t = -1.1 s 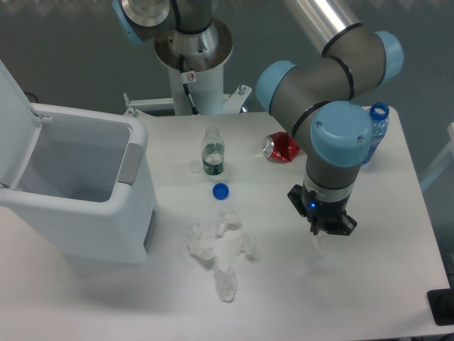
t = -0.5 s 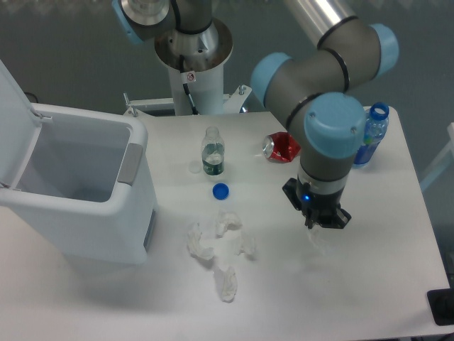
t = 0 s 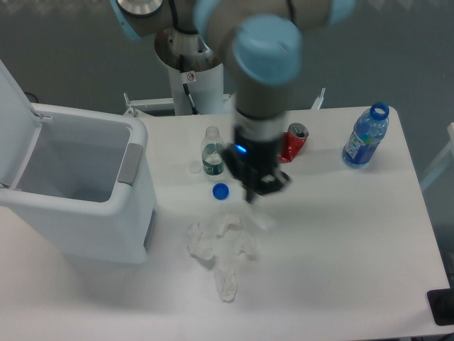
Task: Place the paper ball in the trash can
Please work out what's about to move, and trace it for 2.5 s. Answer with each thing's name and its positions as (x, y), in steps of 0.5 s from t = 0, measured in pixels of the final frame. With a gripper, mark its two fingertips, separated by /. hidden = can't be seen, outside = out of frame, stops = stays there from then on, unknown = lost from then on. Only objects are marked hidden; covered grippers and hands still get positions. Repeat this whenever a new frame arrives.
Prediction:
white crumpled paper ball: (262, 217) (175, 185) (131, 169) hidden hidden hidden
gripper: (254, 199)/(254, 199) (160, 169)/(160, 169) (103, 156)/(101, 155) (92, 170)/(58, 140) (217, 191)/(173, 169) (298, 217)/(255, 197)

